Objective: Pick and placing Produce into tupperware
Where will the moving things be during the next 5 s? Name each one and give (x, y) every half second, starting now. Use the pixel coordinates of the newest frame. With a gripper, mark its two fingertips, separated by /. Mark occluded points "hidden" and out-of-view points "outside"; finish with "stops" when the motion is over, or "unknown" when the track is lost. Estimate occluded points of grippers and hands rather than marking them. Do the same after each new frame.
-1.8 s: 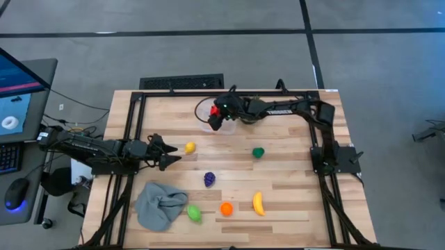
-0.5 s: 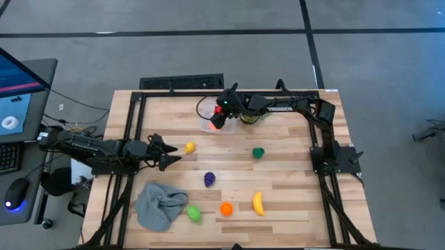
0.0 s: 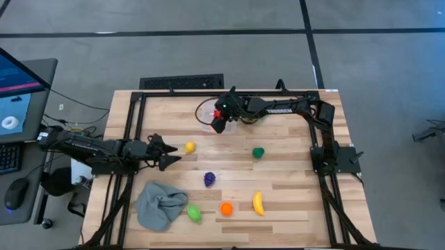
red apple: (219, 114) (220, 114) (221, 114) (221, 115) (225, 121) (227, 124) (227, 124) (227, 123) (227, 123) hidden (227, 123)
robot's right gripper: (214, 120)/(221, 111) (214, 120)/(221, 111) (216, 121)/(223, 112) (216, 122)/(223, 113) (215, 122)/(223, 113) (215, 124)/(223, 114) (215, 125)/(223, 116) (217, 127)/(224, 117) (221, 127)/(227, 116) (222, 120)/(228, 109) (224, 134)/(229, 121)

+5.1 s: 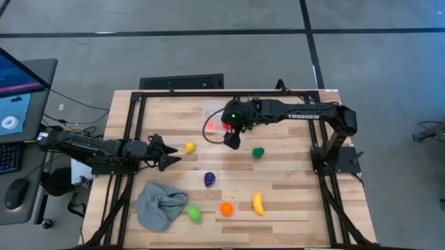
robot's left gripper: (178, 151)/(181, 159) (179, 154)/(181, 161) (183, 151)/(180, 162) (187, 149)/(184, 165) (193, 161)/(189, 177) (198, 180)/(194, 196) (197, 185)/(193, 202) (197, 185)/(192, 202) (196, 203)/(190, 219) (199, 204)/(190, 218) (201, 205)/(192, 219)
robot's right gripper: (225, 137)/(229, 124) (229, 142)/(234, 127) (236, 143)/(243, 127) (248, 150)/(259, 136) (274, 164)/(282, 153) (281, 168)/(286, 159) (281, 171)/(286, 161) (266, 183)/(268, 168) (257, 175)/(255, 161) (256, 160)/(250, 148) (258, 150)/(252, 139)

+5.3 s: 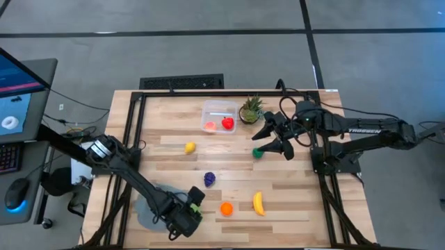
robot's left gripper: (199, 206)/(190, 218) (200, 206)/(190, 218) (201, 207)/(190, 217) (200, 211)/(190, 219) (202, 209)/(193, 218) (202, 208)/(194, 218) (201, 207)/(193, 217) (200, 207)/(194, 216) (204, 201)/(199, 210) (211, 194)/(207, 203) (216, 184)/(213, 195)

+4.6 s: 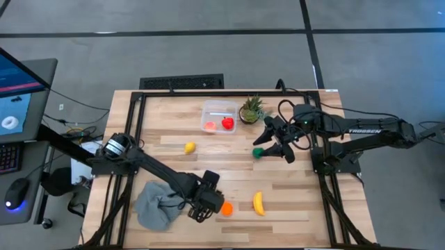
light green pear: hidden hidden (213, 160) (208, 151) (202, 140) (200, 125) (201, 110) (215, 110) (217, 110) (217, 110) (218, 115)
robot's left gripper: (213, 193)/(209, 203) (217, 181)/(214, 192) (216, 158)/(215, 169) (211, 140)/(212, 152) (201, 133)/(203, 144) (203, 118)/(206, 128) (206, 108)/(208, 116) (218, 109)/(220, 117) (218, 105)/(221, 113) (216, 108)/(218, 115) (217, 111)/(219, 119)
robot's right gripper: (259, 155)/(254, 144) (259, 155)/(253, 144) (259, 156)/(253, 145) (258, 154)/(253, 143) (258, 152)/(252, 141) (255, 146)/(251, 135) (252, 134)/(250, 123) (252, 129)/(251, 119) stops

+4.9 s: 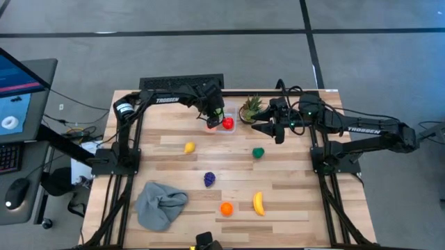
robot's left gripper: (217, 112)/(219, 119) (218, 111)/(220, 120) (218, 110)/(220, 119) (211, 107)/(212, 117) (194, 115)/(195, 125) (180, 129)/(184, 137) (183, 130)/(188, 138) (186, 137)/(191, 145) (188, 139)/(193, 148) (187, 144)/(192, 152) (187, 145)/(192, 153)
robot's right gripper: (252, 126)/(251, 117) (252, 126)/(251, 117) (252, 126)/(251, 117) (252, 127)/(251, 118) (252, 127)/(251, 118) (252, 131)/(251, 122) (252, 131)/(251, 121) (252, 133)/(250, 123) (252, 138)/(250, 128) stops

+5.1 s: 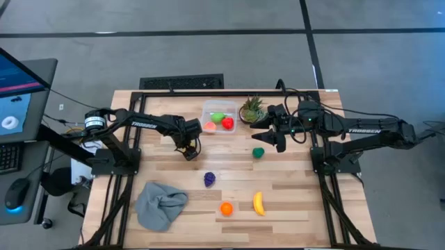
yellow lemon: (191, 146) (192, 144) (192, 144) hidden hidden (211, 128) (212, 111) (212, 99) (213, 97) (219, 106) (218, 106)
robot's left gripper: (186, 146)/(192, 154) (189, 144)/(194, 152) (190, 145)/(194, 151) (191, 146)/(194, 152) (200, 142)/(203, 149) (212, 128)/(214, 136) (213, 110)/(216, 118) (214, 97)/(217, 104) (216, 97)/(219, 104) (218, 105)/(221, 111) (217, 104)/(220, 111)

